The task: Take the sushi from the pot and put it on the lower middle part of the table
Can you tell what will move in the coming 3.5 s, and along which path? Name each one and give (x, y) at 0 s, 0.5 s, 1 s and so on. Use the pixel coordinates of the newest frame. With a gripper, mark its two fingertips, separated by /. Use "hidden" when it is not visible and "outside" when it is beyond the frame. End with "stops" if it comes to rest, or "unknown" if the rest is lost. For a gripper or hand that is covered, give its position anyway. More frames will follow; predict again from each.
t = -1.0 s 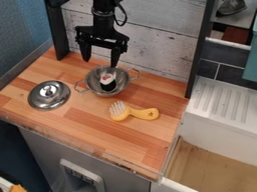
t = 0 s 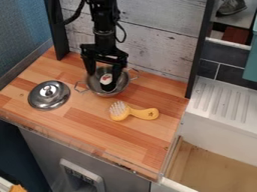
sushi roll: (108, 83) (109, 83) (109, 83) (106, 76) (94, 72) (83, 93) (83, 109) (87, 117)
black robot gripper: (91, 75)/(115, 82) (96, 78)/(115, 84) (100, 81)/(116, 85) (98, 74)/(112, 77) (85, 69)/(100, 72) (74, 90)/(89, 94) (74, 106)/(90, 109) (77, 114)/(95, 118)

